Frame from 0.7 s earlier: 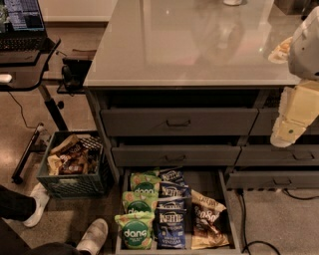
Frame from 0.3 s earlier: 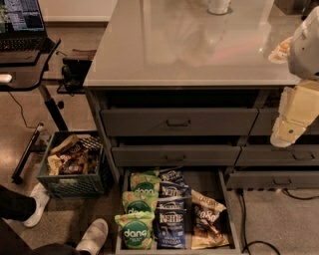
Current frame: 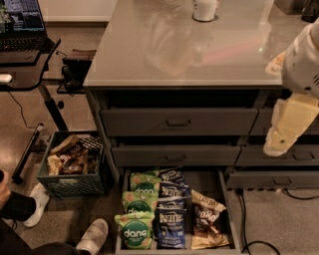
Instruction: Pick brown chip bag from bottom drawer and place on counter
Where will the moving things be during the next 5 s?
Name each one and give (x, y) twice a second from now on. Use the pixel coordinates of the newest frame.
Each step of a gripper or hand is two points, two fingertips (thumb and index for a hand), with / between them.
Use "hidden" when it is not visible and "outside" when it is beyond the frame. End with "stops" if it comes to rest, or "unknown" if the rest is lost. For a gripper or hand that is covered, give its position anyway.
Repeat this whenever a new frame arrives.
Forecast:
white cup: (205, 9) (183, 7) (175, 6) stops
robot gripper: (270, 153)/(267, 71) (255, 191)/(258, 114) (246, 213)/(251, 140) (241, 223)/(246, 152) (232, 230)/(240, 166) (223, 234)/(234, 178) (217, 232)/(230, 181) (213, 231)/(227, 183) (212, 228)/(225, 182) (209, 224)/(220, 180) (205, 222)/(214, 182)
human hand: (1, 181)/(6, 172) outside outside outside outside (1, 172)/(8, 160) outside outside outside outside (1, 201)/(5, 192)

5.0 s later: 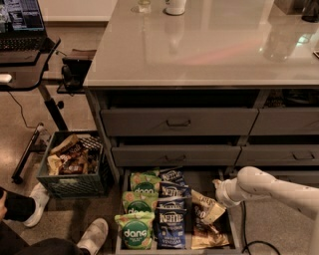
brown chip bag: (208, 221) (208, 221) (208, 221) (208, 221) (208, 221) (209, 221) (210, 221) (209, 222) (209, 222) (209, 219) (208, 210)
robot gripper: (205, 222)/(214, 182) (207, 223)/(213, 187) (207, 224)/(212, 189) (206, 226)/(211, 190) (207, 231)/(212, 194) (209, 235)/(215, 200) (208, 232)/(214, 204) (207, 228)/(213, 207) (207, 227)/(212, 209) (209, 224)/(213, 207) (211, 215)/(214, 199)

